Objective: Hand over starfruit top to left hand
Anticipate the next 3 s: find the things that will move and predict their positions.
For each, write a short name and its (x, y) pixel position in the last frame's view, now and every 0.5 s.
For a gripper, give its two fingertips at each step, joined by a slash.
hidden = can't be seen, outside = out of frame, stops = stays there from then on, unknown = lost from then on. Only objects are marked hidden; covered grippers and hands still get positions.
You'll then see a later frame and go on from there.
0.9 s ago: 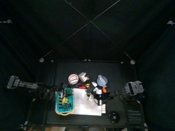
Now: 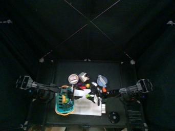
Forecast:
robot's left gripper: (82, 91)/(81, 98) (87, 94)/(85, 101) (88, 95)/(86, 100) (88, 95)/(86, 101) (90, 96)/(88, 101) (90, 95)/(88, 100) (90, 95)/(88, 99)

